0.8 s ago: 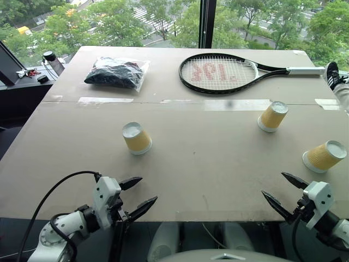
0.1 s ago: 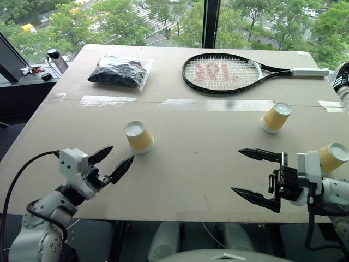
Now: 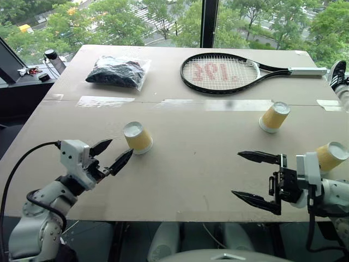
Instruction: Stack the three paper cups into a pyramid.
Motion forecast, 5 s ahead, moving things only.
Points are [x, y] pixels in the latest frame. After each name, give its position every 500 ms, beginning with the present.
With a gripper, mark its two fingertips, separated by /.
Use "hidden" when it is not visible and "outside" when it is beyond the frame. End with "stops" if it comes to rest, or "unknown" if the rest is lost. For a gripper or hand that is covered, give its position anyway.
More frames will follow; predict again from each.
yellow paper cup: [138, 138] [143, 133] [156, 127] [176, 127] [183, 126] [188, 126] [186, 126] [185, 126] stops
yellow paper cup: [326, 158] [326, 158] [326, 158] [324, 157] [324, 157] [326, 158] [324, 157] [322, 155] [319, 153] [269, 132] [219, 121]
left gripper: [113, 139]/[134, 148] [129, 127]/[146, 136] [151, 114]/[164, 124] [172, 115]/[184, 124] [178, 111]/[191, 123] [178, 119]/[187, 137] [185, 133]/[189, 160] [192, 138]/[193, 169] [190, 134]/[193, 164] [166, 131]/[175, 156] [131, 133]/[144, 153]
right gripper: [237, 153]/[231, 191] [241, 155]/[232, 191] [245, 155]/[233, 188] [250, 151]/[233, 181] [252, 148]/[234, 177] [292, 135]/[263, 152] [333, 137]/[303, 140] [340, 144]/[316, 141] [334, 142]/[315, 140] [281, 119]/[265, 124] [227, 105]/[212, 116]

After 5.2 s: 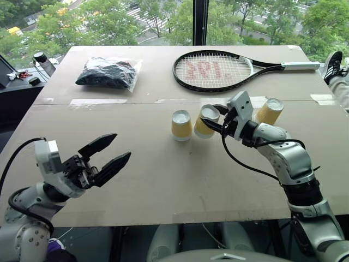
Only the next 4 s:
yellow paper cup: [207, 122] [204, 127] stops
yellow paper cup: [268, 114] [268, 114] [268, 114] [268, 114] [265, 110] [261, 101] [234, 90] [214, 98] [194, 105]
left gripper: [117, 134]/[131, 152] [115, 135]/[129, 153] [114, 135]/[128, 153] [121, 134]/[133, 155] [131, 133]/[141, 157] [130, 129]/[141, 152] [115, 130]/[129, 150] [108, 140]/[121, 160] [102, 149]/[114, 169]
right gripper: [212, 105]/[200, 117] [209, 111]/[197, 123] [213, 108]/[200, 126] [246, 98]/[228, 115] [278, 92]/[257, 99] [272, 86]/[254, 94] [245, 74]/[227, 86] [223, 80]/[207, 97] [201, 87]/[188, 109]

